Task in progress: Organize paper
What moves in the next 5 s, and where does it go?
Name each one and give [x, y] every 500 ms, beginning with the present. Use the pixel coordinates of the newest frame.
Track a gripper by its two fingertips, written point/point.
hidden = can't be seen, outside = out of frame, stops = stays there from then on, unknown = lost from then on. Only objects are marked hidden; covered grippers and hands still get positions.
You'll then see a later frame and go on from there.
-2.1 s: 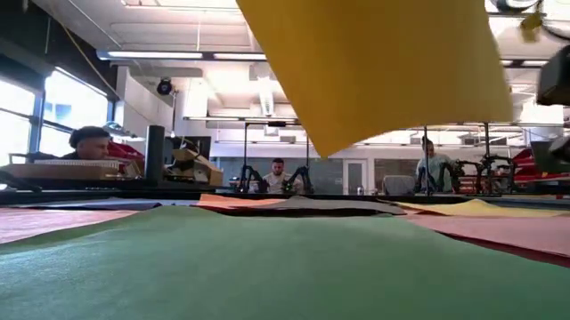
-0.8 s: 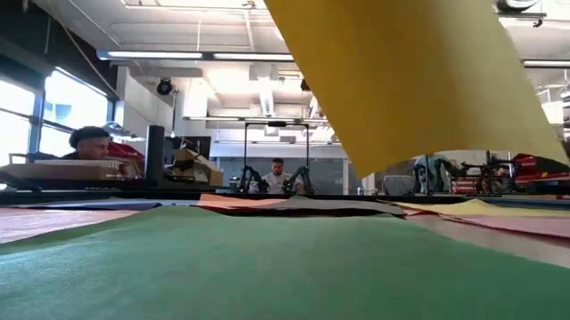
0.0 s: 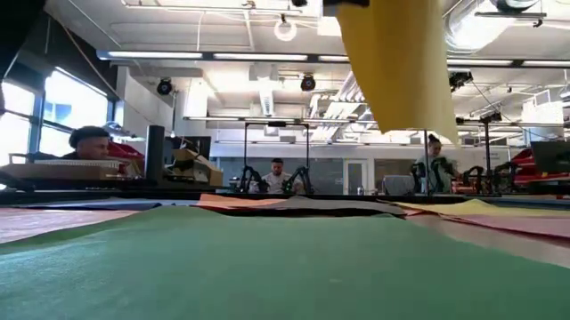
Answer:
yellow paper sheet: [396, 53] [437, 134] [456, 151] [468, 149] [475, 167] [486, 174] [483, 171] [478, 169] [475, 170] [485, 178] [486, 178]
left gripper: outside [426, 105]/[430, 102] [444, 130]/[447, 126] [459, 123]/[462, 119] [466, 157]/[470, 153] [472, 170]/[475, 166] [470, 165]/[473, 161] [469, 162]/[473, 159] [476, 162]/[479, 158] [480, 165]/[484, 162] [481, 165]/[485, 161]

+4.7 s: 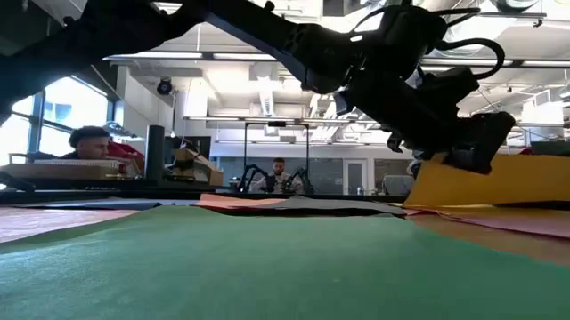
yellow paper sheet: [490, 182] [482, 175] [485, 178] [493, 190] [499, 197] [496, 196] [488, 196] [485, 202] [481, 206] [476, 210] [476, 210]
left gripper: [483, 167]/[486, 164] [479, 162]/[483, 159] [478, 164]/[482, 160] [481, 179]/[485, 175] [483, 191]/[486, 188] [476, 189]/[479, 185] [474, 188]/[478, 184] [476, 198]/[496, 182] [471, 182]/[495, 144] [465, 159]/[485, 98] outside

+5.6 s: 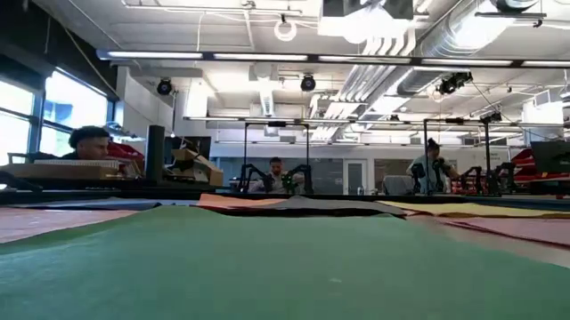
black paper sheet: [321, 204] [321, 204] [321, 204] [321, 204] [321, 204] [323, 205] [330, 205] [330, 205] [329, 204] [331, 200] [324, 179]
left gripper: outside outside outside outside outside [195, 173]/[202, 168] [205, 176]/[211, 171] [209, 175]/[215, 169] [211, 172]/[218, 166] [224, 161]/[230, 155] [272, 128]/[277, 122]
right gripper: outside outside outside outside outside [380, 206]/[364, 188] [405, 217]/[382, 191] [404, 213]/[387, 190] [396, 205]/[389, 189] [387, 191]/[388, 183] [372, 143]/[372, 135]

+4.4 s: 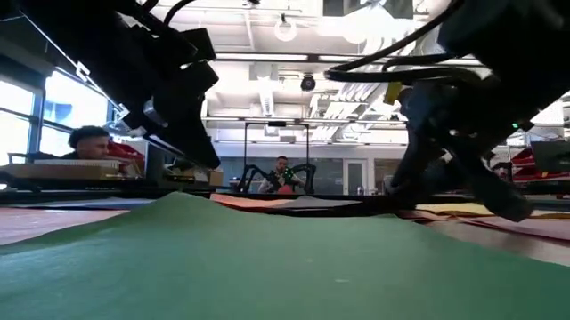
black paper sheet: [328, 204] [326, 183] [313, 160] [310, 156] [281, 145] [185, 148] [155, 175] [118, 196] [105, 203] stops
left gripper: [213, 170]/[220, 164] [262, 134]/[268, 128] [309, 104]/[314, 97] [285, 141]/[294, 132] [248, 125]/[253, 120] [162, 137]/[168, 134] [121, 177]/[130, 175] [140, 169]/[148, 166] [183, 133]/[194, 124] [197, 117]/[211, 105] [202, 115]/[217, 103]
right gripper: [390, 199]/[390, 188] [375, 153]/[376, 146] [359, 102]/[359, 93] [358, 95]/[358, 86] [369, 105]/[364, 100] [383, 124]/[378, 118] [382, 128]/[377, 123] [353, 145]/[348, 140] [340, 202]/[329, 195] [344, 231]/[330, 223] [346, 197]/[335, 190]

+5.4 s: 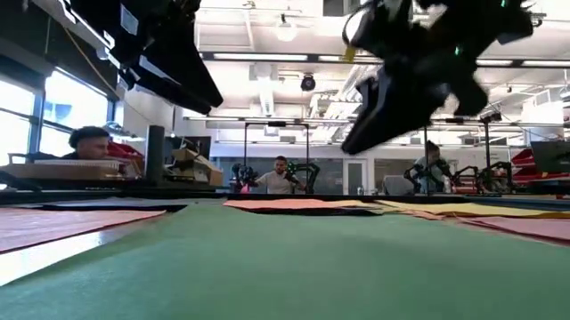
red-orange paper sheet: [285, 204] [285, 204] [285, 204] [285, 204] [285, 204] [286, 204] [293, 202] [300, 199] [296, 203] [297, 192] [294, 173]
green paper sheet: [298, 261] [297, 261] [291, 260] [286, 259] stops
left gripper: [208, 115]/[223, 102] [219, 147]/[234, 138] [225, 160]/[240, 151] [233, 168]/[247, 161] [248, 183]/[257, 177] [261, 195]/[266, 191] [264, 202]/[269, 198] [267, 209]/[273, 205] [267, 209]/[273, 205] [275, 169]/[280, 165] [294, 120]/[299, 116]
right gripper: [349, 155]/[342, 148] [363, 214]/[343, 202] [359, 232]/[339, 220] [357, 226]/[340, 212] [365, 216]/[348, 199] [370, 208]/[354, 187] [363, 207]/[352, 185] [355, 205]/[349, 182] [358, 201]/[351, 181] [359, 193]/[356, 182] [360, 174]/[359, 169]

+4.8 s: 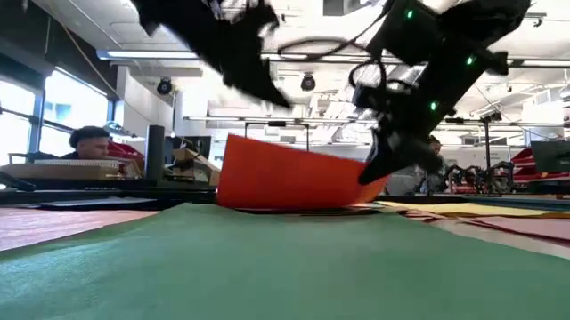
red-orange paper sheet: [294, 178] [295, 168] [300, 163] [279, 146] [195, 102] [82, 201] [22, 216] [20, 164] [45, 156] [32, 194] [34, 208]
left gripper: [287, 108]/[291, 105] [300, 137]/[306, 131] [292, 149]/[296, 143] [280, 132]/[285, 127] outside outside outside outside outside outside outside
right gripper: [362, 184]/[360, 179] [360, 163]/[359, 158] [366, 155]/[364, 150] [382, 151]/[378, 146] [394, 150]/[390, 144] [380, 143]/[376, 138] [374, 141]/[369, 137] [370, 140]/[365, 136] stops

